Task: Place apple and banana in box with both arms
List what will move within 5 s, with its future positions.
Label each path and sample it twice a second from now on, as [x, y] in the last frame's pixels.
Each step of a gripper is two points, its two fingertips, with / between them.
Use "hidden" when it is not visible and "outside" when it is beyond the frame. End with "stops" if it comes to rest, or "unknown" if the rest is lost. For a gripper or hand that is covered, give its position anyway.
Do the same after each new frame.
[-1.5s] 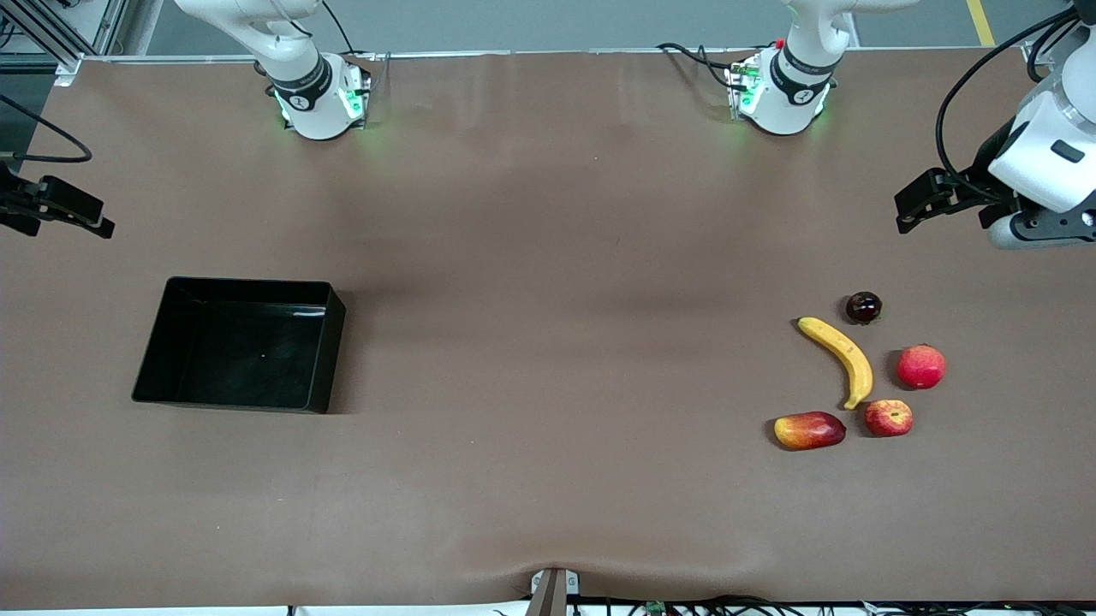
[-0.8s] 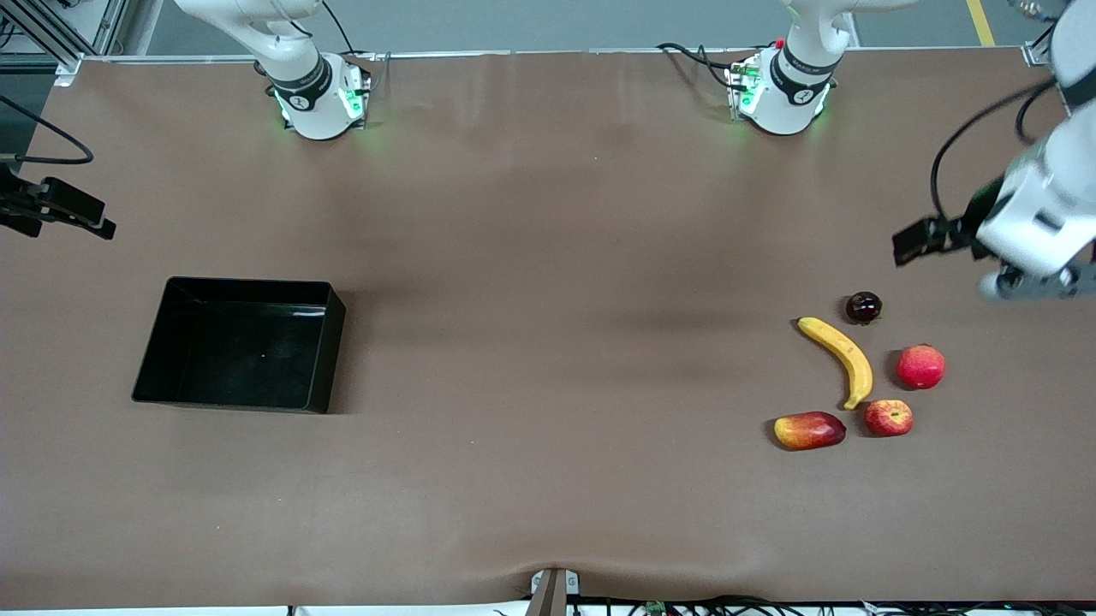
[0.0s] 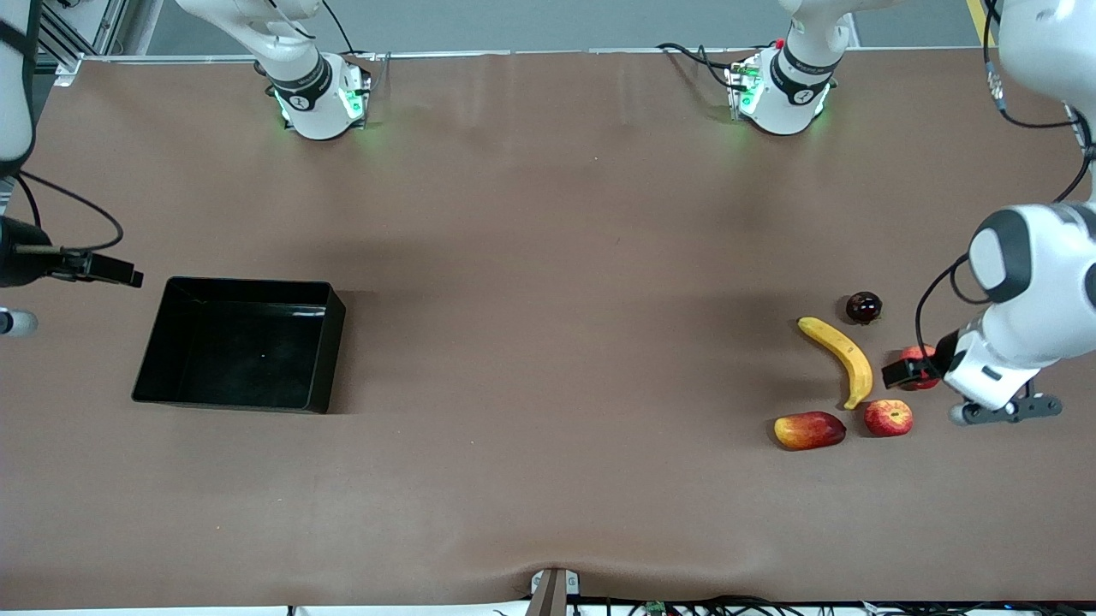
black box: [240, 344] [240, 344] [240, 344] [240, 344] [241, 340] [256, 338] [329, 337] [436, 338] [543, 339] [574, 338] [579, 338]
red-yellow apple: [887, 418] [887, 418] [887, 418] [887, 417] [896, 408] [866, 385] [797, 358] [720, 336] [643, 314] hidden hidden
robot's left gripper: [889, 382]/[942, 376] [870, 412]/[921, 409] [869, 418]/[918, 415] [877, 420]/[913, 418] [883, 421]/[920, 419] [859, 385]/[898, 376] [773, 366]/[808, 350] [679, 328]/[713, 310] [620, 308]/[653, 290] [608, 326]/[638, 308] [608, 325]/[636, 308]
robot's right gripper: [78, 274]/[138, 280] [95, 316]/[147, 320] [125, 341]/[169, 343] [154, 341]/[171, 341] [156, 340]/[159, 340] [162, 337]/[164, 337] [242, 338]/[244, 338] [370, 334]/[373, 334] [476, 329]/[478, 329] [496, 332]/[505, 332] [473, 343]/[515, 345]

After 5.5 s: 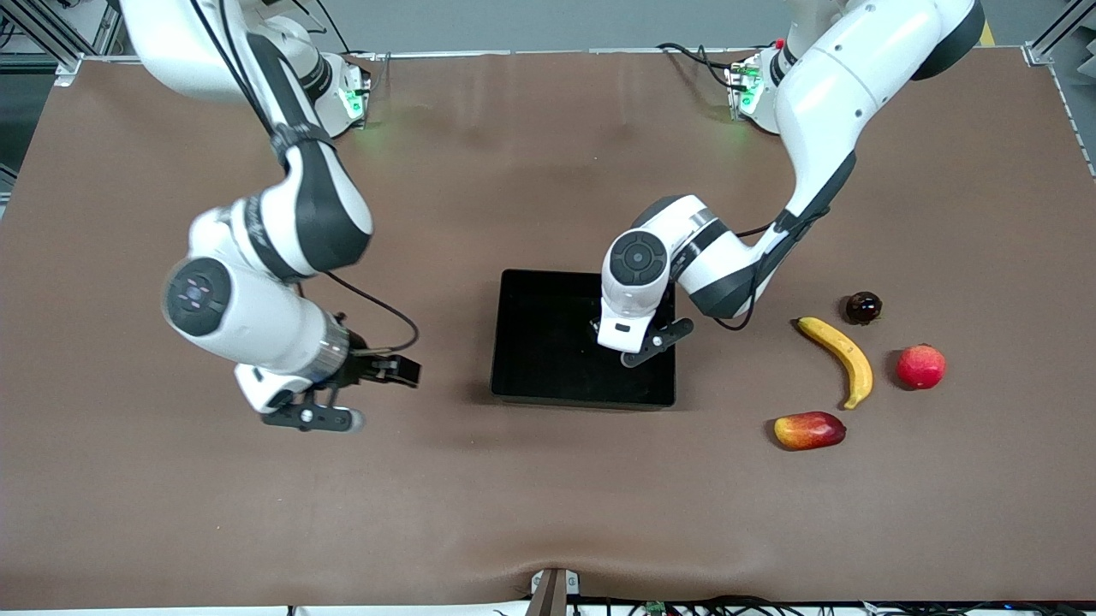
yellow banana: [844, 356] [844, 356] [844, 356] [843, 354] [841, 351] [842, 357] [827, 347] [717, 331] [641, 323] [609, 325] [596, 325]
robot's left gripper: [606, 331]/[644, 309] [681, 359]/[729, 335] [818, 378]/[867, 363] [836, 367]/[882, 360] [842, 360]/[862, 357] [846, 366]/[864, 364] [830, 355]/[849, 351] [716, 335]/[736, 330] [645, 332]/[664, 329] [603, 329]/[622, 327] [582, 331]/[599, 330]
robot's right gripper: [363, 379]/[416, 382] [226, 362]/[281, 372] [58, 302]/[117, 311] outside/[37, 214] [16, 213]/[84, 212] outside/[64, 203] outside/[62, 205] outside/[69, 206] stops

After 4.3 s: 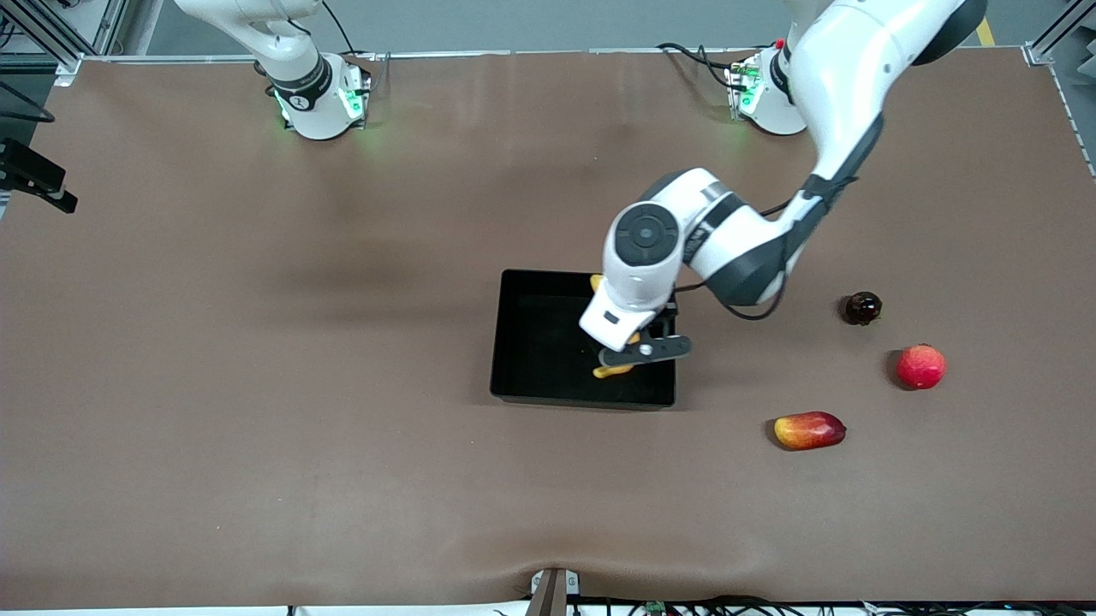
yellow banana: [615, 325] [602, 325] [590, 325] [577, 325] [574, 334] stops
robot's left gripper: [619, 331]/[637, 328] [589, 331]/[606, 330] [579, 328]/[596, 327] [576, 329]/[593, 328] [570, 340]/[587, 339] [572, 339]/[589, 339] [587, 360]/[628, 354] [706, 358]/[767, 344] [801, 317]/[871, 305] [914, 301]/[988, 292] [908, 284]/[980, 275]

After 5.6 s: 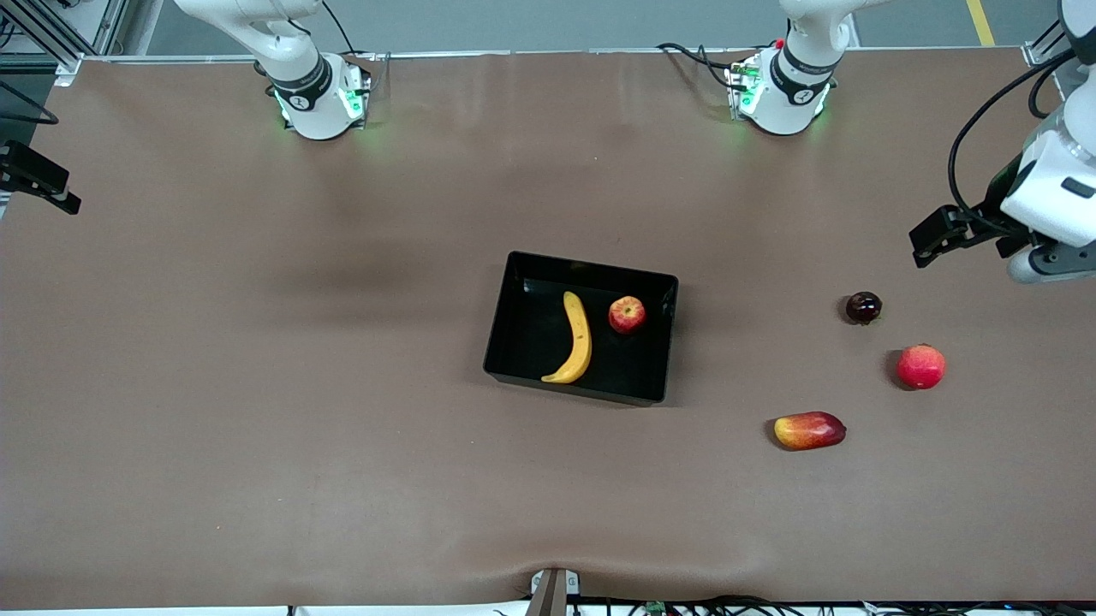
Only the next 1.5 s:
robot's left gripper: [919, 262]/[995, 253] [921, 245]/[997, 235] [931, 222]/[1005, 215] [914, 219]/[989, 213]

